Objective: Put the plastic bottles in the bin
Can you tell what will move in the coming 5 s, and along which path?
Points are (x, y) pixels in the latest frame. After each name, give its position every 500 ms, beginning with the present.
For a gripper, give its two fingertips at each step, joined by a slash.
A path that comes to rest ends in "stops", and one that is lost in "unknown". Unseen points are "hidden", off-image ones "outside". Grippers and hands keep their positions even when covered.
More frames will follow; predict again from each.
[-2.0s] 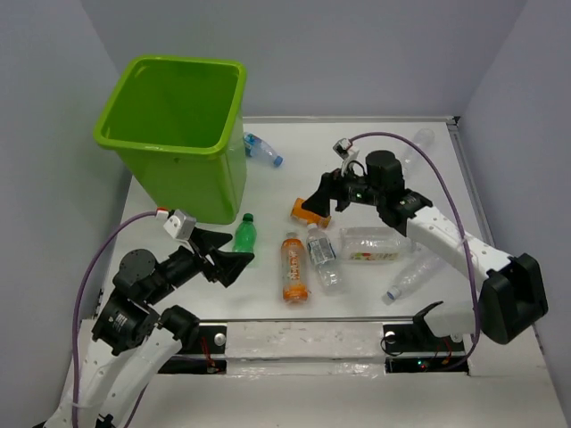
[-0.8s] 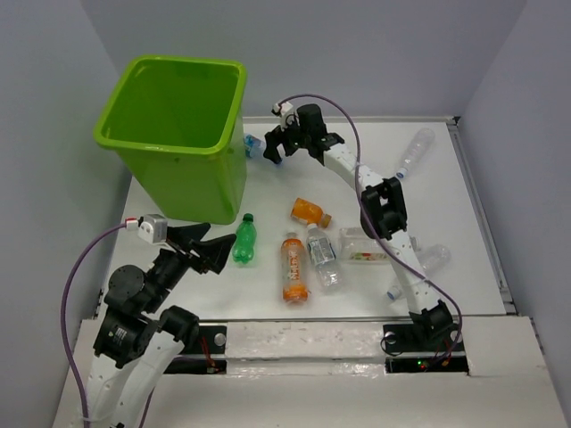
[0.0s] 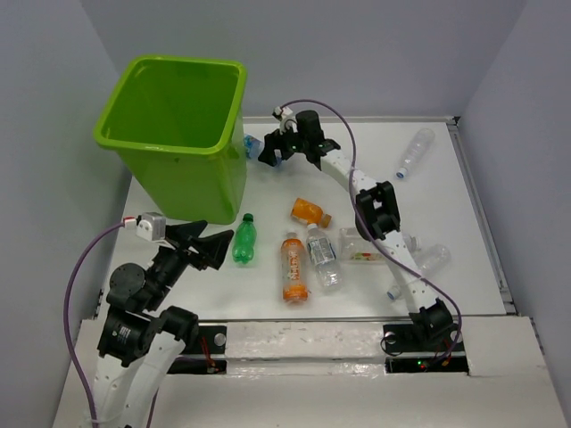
clear bottle with colourful blue label: (261, 150) (260, 152) (260, 156) (300, 115) (281, 71) (183, 84) hidden hidden hidden hidden hidden
green bottle: (244, 239) (244, 239) (244, 239) (244, 239) (244, 239) (244, 239) (244, 239) (248, 239) (261, 221) (234, 146) (163, 104)
robot's left gripper: (207, 219)/(233, 228) (205, 219)/(231, 229) (204, 220)/(230, 229) (222, 225)/(247, 230) (221, 236)/(249, 233) (222, 244)/(252, 240) (228, 243)/(258, 239) (237, 247)/(257, 245) (262, 238)/(279, 238) (227, 159)/(245, 157) (161, 125)/(185, 115)
robot's right gripper: (257, 158)/(271, 147) (257, 165)/(269, 158) (264, 170)/(271, 166) (302, 146)/(312, 142) (277, 96)/(288, 88) (199, 112)/(210, 102) (216, 142)/(241, 118) (289, 221)/(308, 206) (285, 264)/(308, 253) (279, 267)/(303, 257) (279, 262)/(291, 257)

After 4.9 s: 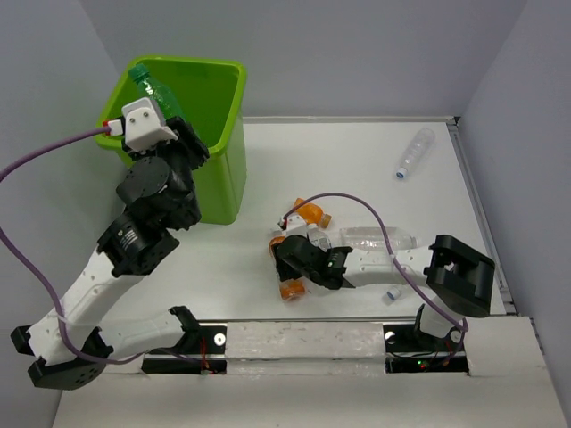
tall orange-labelled bottle: (285, 266) (283, 261) (264, 206) (206, 103) (182, 108) hidden hidden hidden hidden hidden hidden
clear water bottle with dark label: (324, 259) (324, 259) (324, 259) (324, 259) (324, 259) (324, 259) (324, 259) (316, 259) (286, 221) (210, 148) (189, 83)
robot's left gripper: (166, 131)/(191, 121) (150, 109)/(189, 94) (152, 131)/(191, 120) (167, 198)/(201, 192) (236, 247)/(259, 245) (283, 278)/(310, 276) (306, 259)/(334, 254) (306, 258)/(330, 256) (292, 242)/(320, 241) (193, 137)/(223, 123) (168, 78)/(199, 64)
robot's right gripper: (278, 264)/(294, 258) (276, 264)/(288, 258) (267, 210)/(280, 201) (213, 103)/(230, 92) (169, 100)/(194, 83) (278, 124)/(302, 106) (321, 211)/(344, 200) (329, 228)/(351, 216) (333, 224)/(357, 213) (311, 215)/(336, 199) (297, 219)/(316, 201)

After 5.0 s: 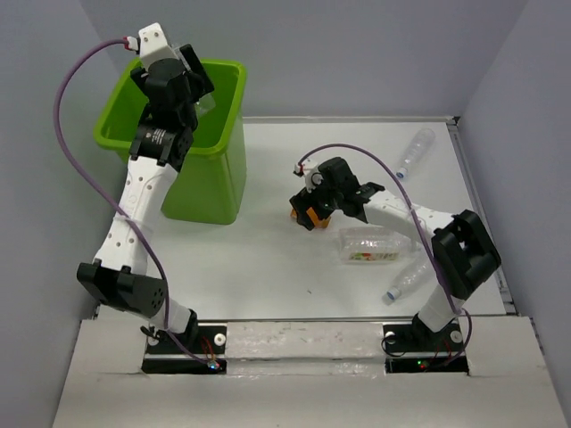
clear water bottle with dark label: (187, 78) (176, 138) hidden hidden hidden hidden hidden hidden hidden hidden hidden
small orange bottle: (310, 215) (310, 218) (310, 218) (302, 128) (194, 83) hidden hidden hidden hidden hidden hidden
large clear bottle with fruit label: (377, 244) (377, 244) (377, 244) (377, 244) (377, 244) (377, 244) (377, 244) (377, 244) (377, 244) (357, 232) (343, 200)
robot's left gripper: (168, 81)/(199, 67) (163, 89)/(199, 77) (217, 201)/(241, 217) (233, 234)/(254, 243) (235, 233)/(255, 240) (243, 234)/(263, 240) (327, 225)/(352, 244) (373, 219)/(387, 248) (379, 227)/(388, 255) (356, 218)/(367, 242) (347, 198)/(365, 222)
robot's right gripper: (297, 220)/(316, 201) (294, 219)/(310, 203) (297, 216)/(306, 208) (290, 132)/(308, 121) (183, 72)/(204, 59) (204, 94)/(235, 74) (406, 166)/(433, 170) (448, 198)/(471, 203) (460, 207)/(483, 210) (449, 206)/(473, 208) (438, 205)/(462, 203)

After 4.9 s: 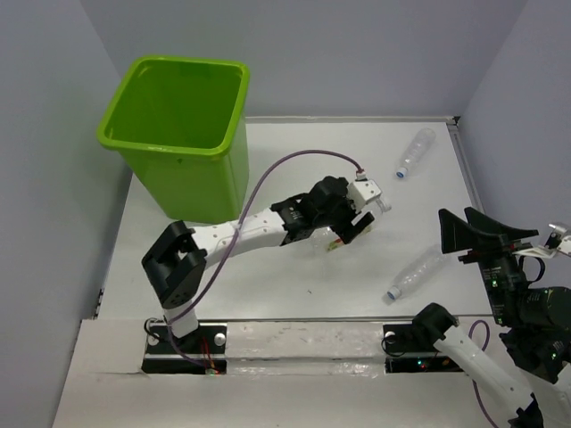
large clear bottle with fruit label: (348, 225) (323, 98) (192, 75) hidden hidden hidden hidden hidden hidden hidden hidden
clear unlabelled bottle: (415, 152) (415, 152) (415, 152) (415, 152) (415, 152) (416, 154) (404, 150) (302, 73) (215, 87) hidden (214, 143)
robot's left gripper: (344, 207)/(361, 231) (305, 81)/(342, 98) (149, 56)/(188, 44) (144, 86)/(183, 72) (189, 130)/(223, 138) (240, 229)/(256, 253) (245, 235)/(260, 257) (246, 232)/(262, 251) (246, 231)/(262, 250) (247, 230)/(264, 245) (346, 240)/(369, 265)
robot's right gripper: (441, 205)/(464, 204) (412, 202)/(436, 198) (366, 201)/(392, 197) (366, 164)/(396, 171) (407, 129)/(431, 145) (412, 127)/(434, 142) (412, 143)/(423, 152) (284, 54)/(301, 53) (183, 73)/(201, 65) (182, 69)/(215, 48) (412, 145)/(412, 145)

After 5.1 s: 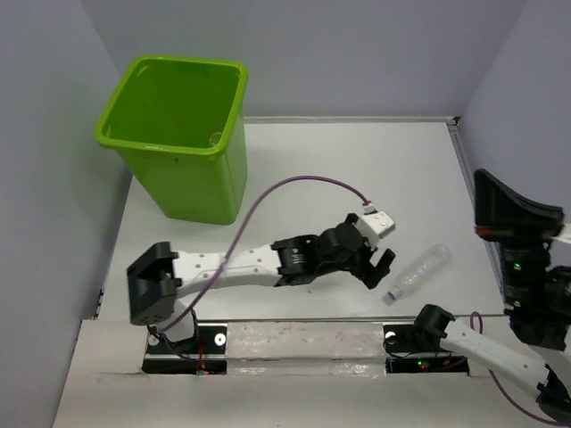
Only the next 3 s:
clear unlabelled bottle: (418, 273) (418, 273) (412, 264) (327, 164) (178, 79) (196, 133) (200, 131)
robot's left gripper: (364, 243)/(388, 269) (419, 242)/(441, 266) (414, 254)/(424, 266) (328, 118)/(350, 126) (157, 39)/(181, 31) (164, 76)/(199, 64) (147, 76)/(183, 72)
robot's right gripper: (471, 165)/(473, 164) (479, 203)/(494, 199) (472, 208)/(488, 202) (442, 209)/(460, 203) (373, 214)/(394, 204) (373, 217)/(394, 206) (393, 208)/(418, 195)

